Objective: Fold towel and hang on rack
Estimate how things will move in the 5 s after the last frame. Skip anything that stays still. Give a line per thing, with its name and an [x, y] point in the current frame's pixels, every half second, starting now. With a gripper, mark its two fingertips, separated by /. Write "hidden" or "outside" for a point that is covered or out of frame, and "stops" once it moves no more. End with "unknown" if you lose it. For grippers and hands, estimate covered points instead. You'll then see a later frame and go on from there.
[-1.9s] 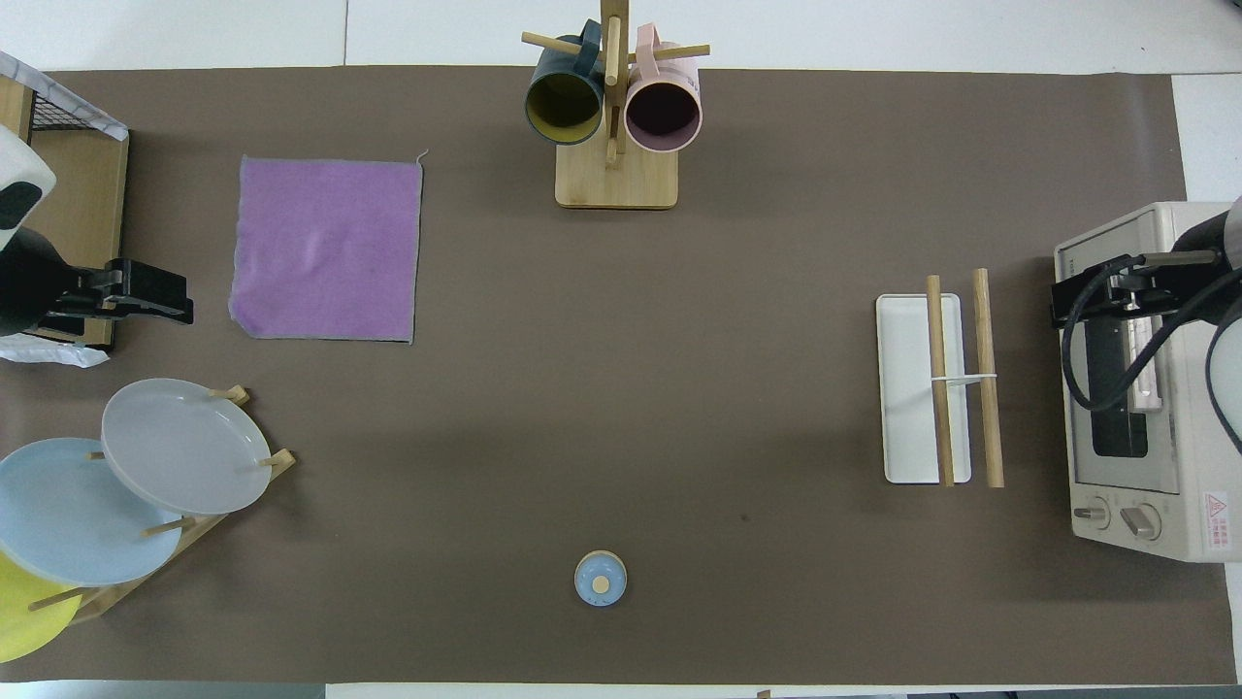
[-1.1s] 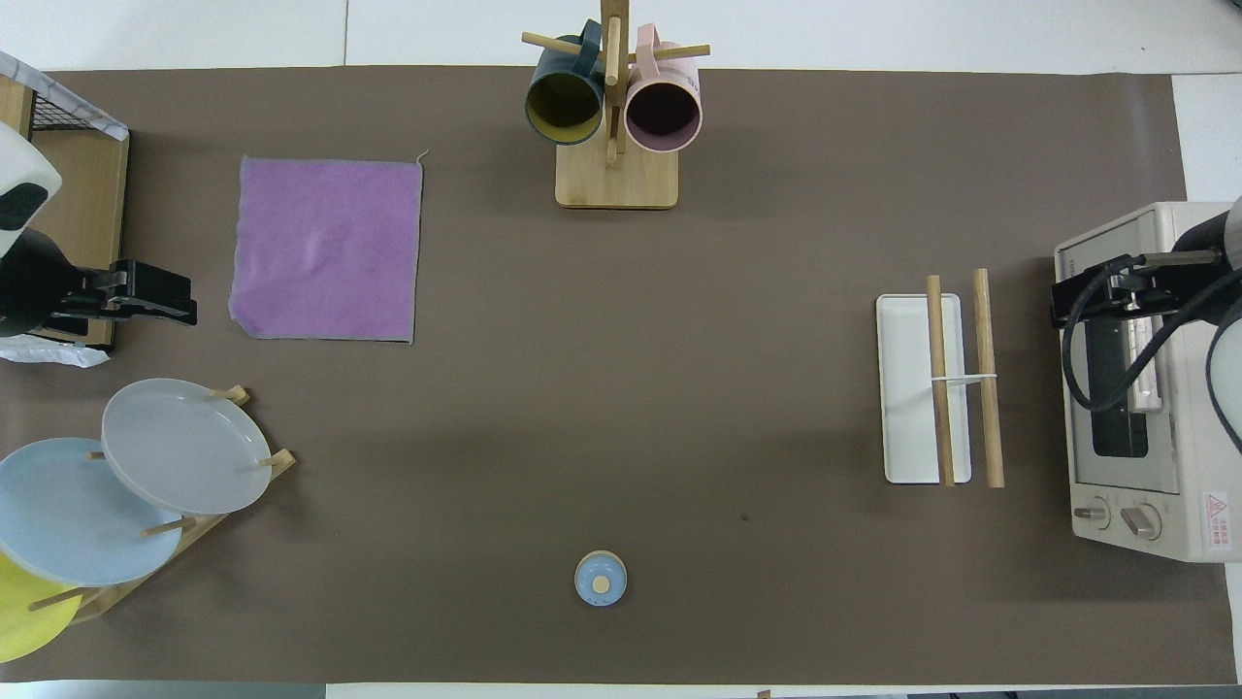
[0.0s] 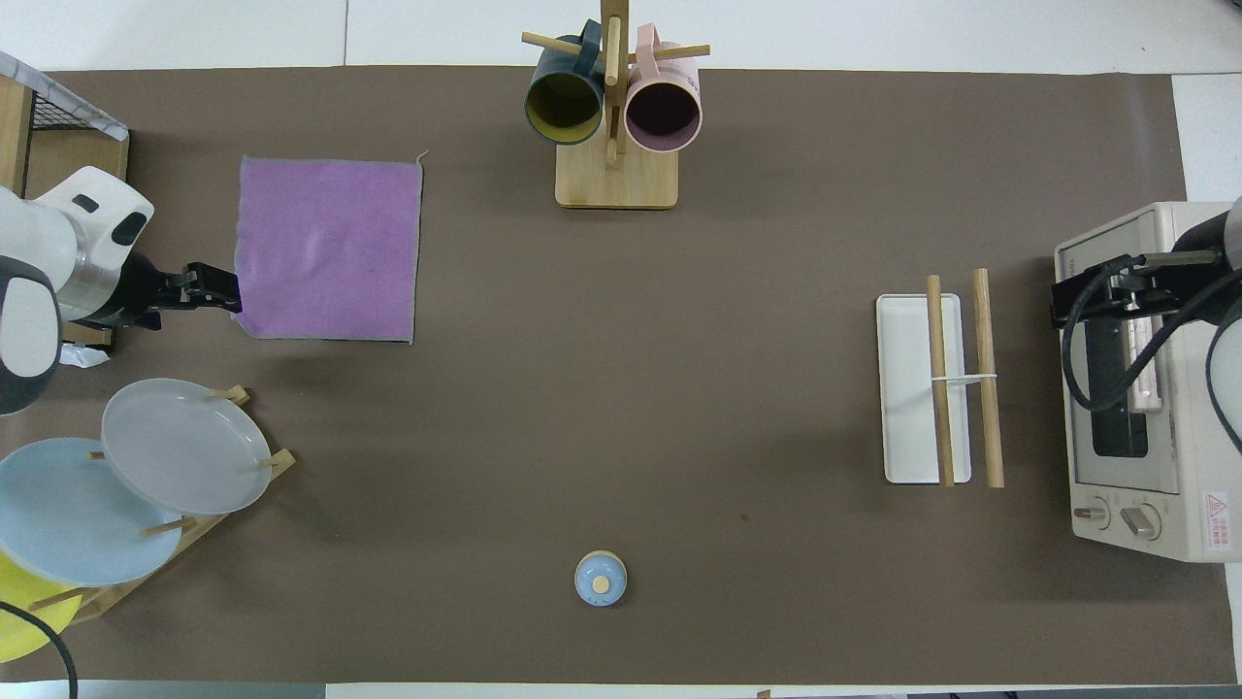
purple and grey towel: [328, 249] [328, 249] [328, 249] [328, 249] [328, 249] [334, 247] [359, 249] [391, 260] stops
robot's left gripper: [232, 302]/[156, 319] [252, 302]/[189, 321] [249, 315]/[208, 331] [247, 321]/[223, 331] [237, 326]/[236, 326] [234, 308]/[233, 309] [332, 285]/[331, 285] [427, 339]/[420, 337] [388, 324]/[326, 310] [340, 298]/[278, 299] [378, 305]/[325, 311]

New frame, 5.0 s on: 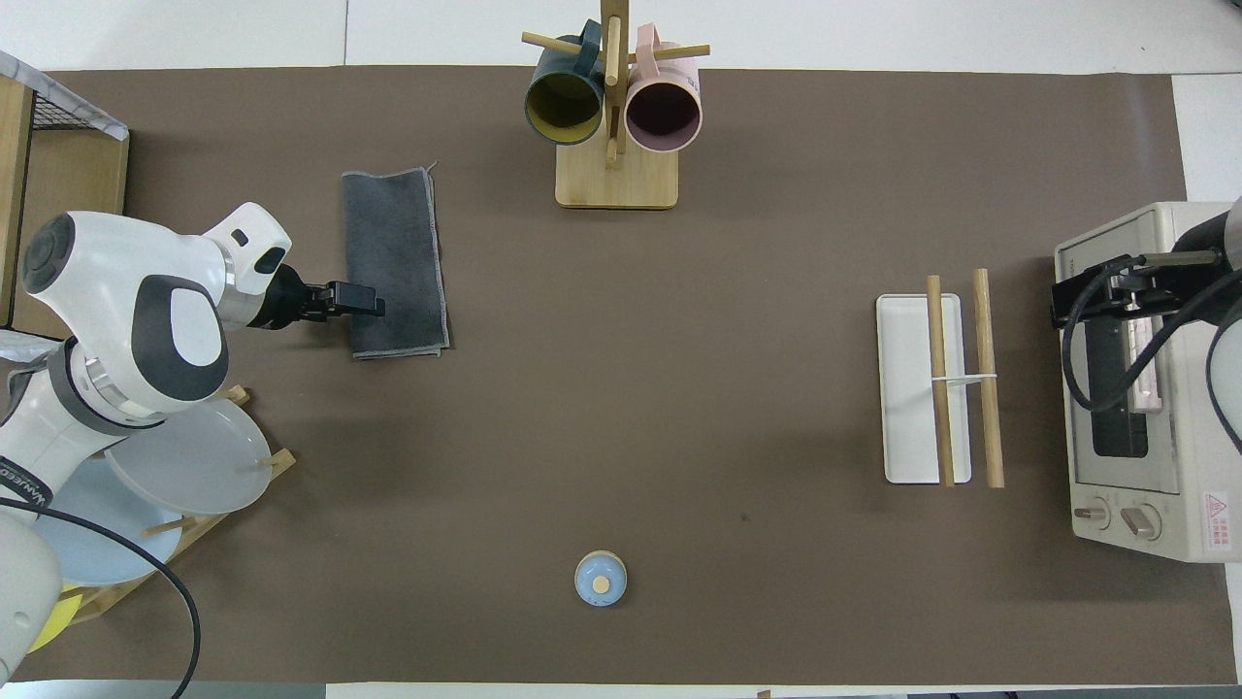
purple and grey towel: [394, 262] [394, 262] [394, 262] [400, 262] [398, 260] [398, 273] [445, 260] [449, 258] [487, 234] stops
robot's left gripper: [378, 305]/[324, 311] [386, 300]/[333, 305] [389, 300]/[353, 303] [377, 302]/[372, 302] [370, 293]/[369, 293] [369, 259]/[368, 260] [423, 235]/[422, 236] [434, 202]/[434, 204] [463, 188]/[464, 190] stops
robot's right gripper: [1164, 314]/[1059, 315] [1164, 314]/[1059, 315] [1164, 314]/[1059, 315] [1154, 316]/[1049, 318] [1065, 315]/[970, 310] [959, 330]/[885, 282] [778, 324]/[743, 236] [637, 304]/[639, 206] [546, 312]/[553, 216] [526, 269]/[537, 170] [506, 256]/[516, 161]

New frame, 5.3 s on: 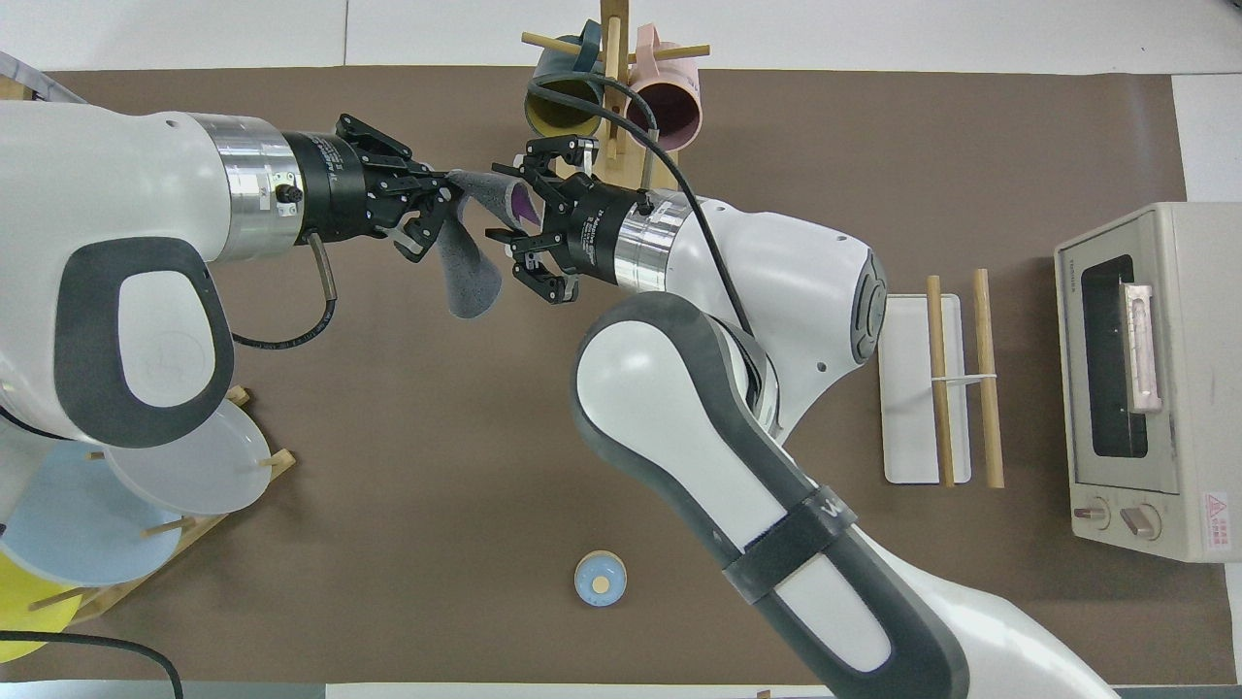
purple and grey towel: [483, 237] [488, 244] [495, 256] [565, 305] [792, 340] [882, 359] [958, 376] [973, 380] [964, 385] [945, 388] [945, 388]
robot's left gripper: [456, 182]/[457, 184] [457, 186]/[458, 187] [462, 186]/[475, 205] [430, 175]/[473, 259] [379, 197]/[400, 288] [324, 211]/[306, 296] [286, 236]/[227, 293] [215, 254]/[124, 286] [199, 308]/[96, 322] [184, 309]/[82, 317] [180, 306]/[77, 314]
robot's right gripper: [493, 230]/[499, 167] [494, 192]/[494, 189] [488, 217]/[488, 215] [593, 272]/[592, 271] [788, 333]/[786, 332] [923, 364]/[921, 364] [1028, 368]/[1026, 368] [1056, 373]/[1054, 373] [1058, 388]/[1056, 388] [1098, 382]/[1034, 385] [1148, 331]/[1055, 339]

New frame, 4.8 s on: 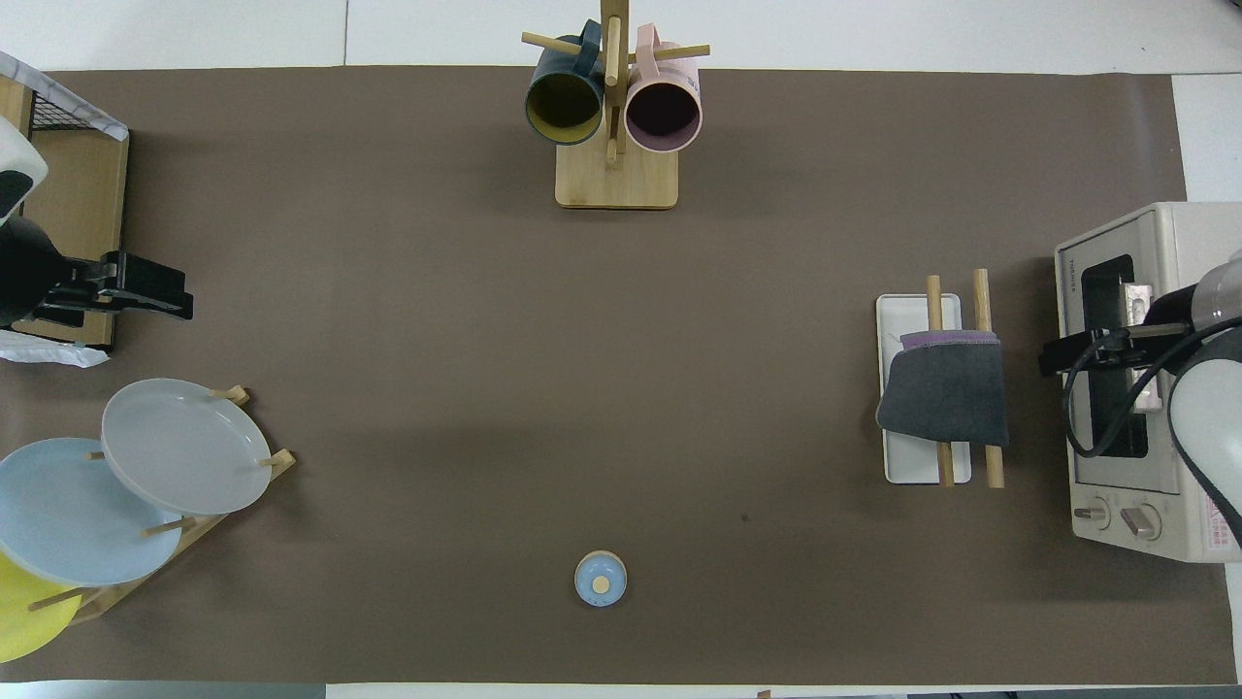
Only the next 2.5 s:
robot's left gripper: [181, 306]/[78, 314] [177, 306]/[73, 314] [163, 306]/[58, 315] stops
robot's right gripper: [1130, 358]/[1044, 364] [1135, 299]/[1035, 308] [1128, 308]/[1028, 315] [1132, 310]/[1032, 317] [1178, 305]/[1073, 307] [1180, 304]/[1075, 306]

